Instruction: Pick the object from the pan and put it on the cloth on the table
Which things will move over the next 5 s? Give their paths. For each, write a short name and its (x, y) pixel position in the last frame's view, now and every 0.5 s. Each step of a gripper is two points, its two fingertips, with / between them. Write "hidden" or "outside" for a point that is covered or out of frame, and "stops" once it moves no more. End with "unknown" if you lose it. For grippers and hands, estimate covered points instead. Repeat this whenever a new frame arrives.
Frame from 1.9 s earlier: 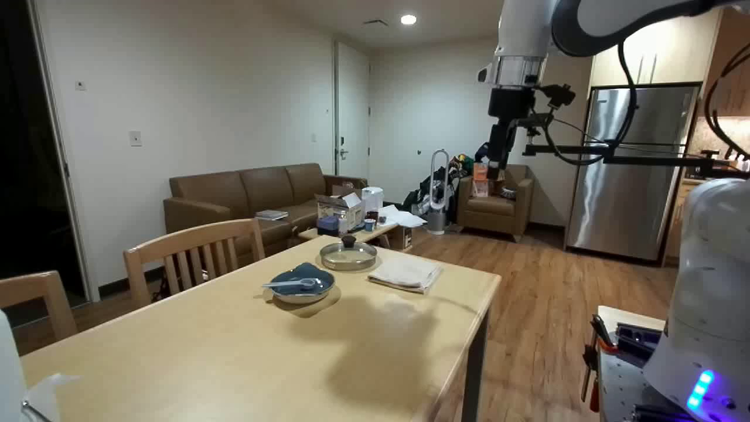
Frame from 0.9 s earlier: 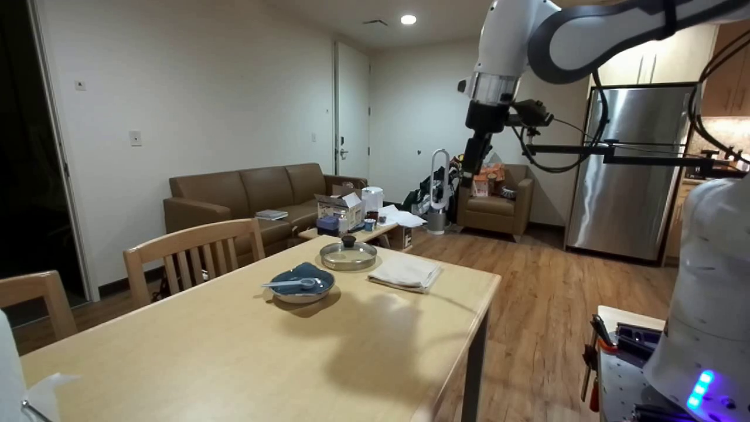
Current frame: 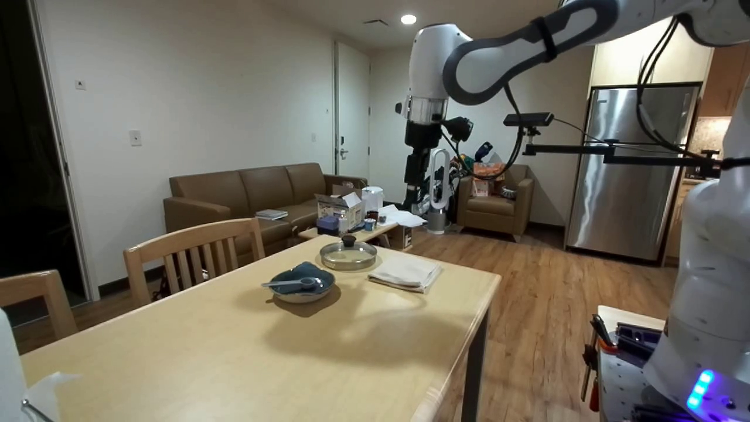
gripper: (419, 187)/(410, 199) (418, 184)/(416, 194) (413, 187)/(414, 196) (398, 202)/(408, 208) (379, 208)/(391, 214) (335, 247)/(352, 258) (324, 257)/(343, 269) (295, 273)/(315, 288) (292, 275)/(312, 290) (295, 237)/(313, 252) (323, 251)/(341, 263)

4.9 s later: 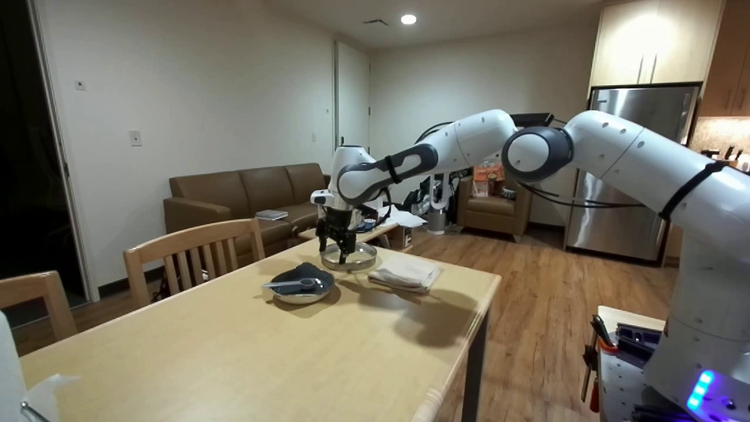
gripper: (324, 251)/(342, 263) (318, 254)/(337, 266) (307, 265)/(329, 275) (304, 274)/(327, 283) (301, 270)/(325, 280) (300, 268)/(324, 279) (286, 257)/(302, 275) (282, 264)/(296, 284) (273, 274)/(285, 291) (278, 282)/(283, 288) (283, 282)/(284, 283)

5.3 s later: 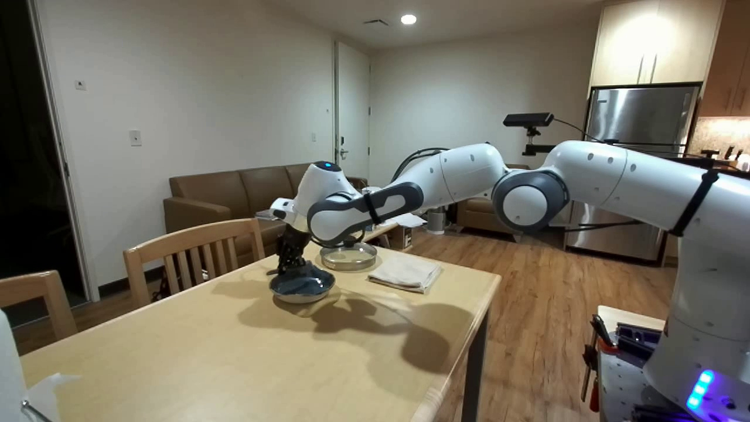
gray plastic scoop: (292, 271) (296, 259) (306, 259) (325, 272) (349, 275) (376, 272) (393, 267) (407, 266) (411, 272) (424, 258) (418, 250)
gripper: (281, 272)/(282, 273) (277, 250)/(278, 251) (294, 260)/(295, 262) (312, 281)/(313, 282) (335, 280)/(336, 281) (357, 278)/(358, 279) (379, 285)/(380, 287) (395, 271)/(396, 272) (398, 282)/(400, 283) (417, 265)/(418, 265) (405, 258)/(407, 259)

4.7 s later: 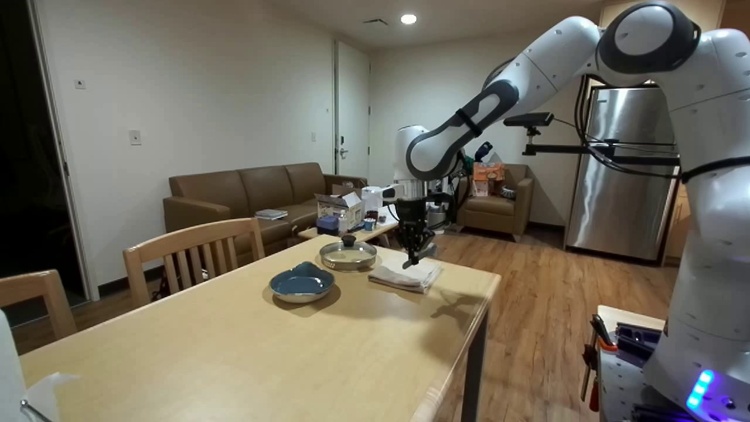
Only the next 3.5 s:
gray plastic scoop: (421, 256) (416, 246) (420, 241) (411, 248) (401, 256) (398, 263) (399, 269) (400, 272)
gripper: (414, 264)/(415, 264) (406, 253)/(407, 253) (411, 248)/(412, 248) (404, 255)/(406, 256) (384, 263)/(385, 264) (384, 268)/(385, 269) (387, 266)/(394, 273) (395, 273)/(415, 285)

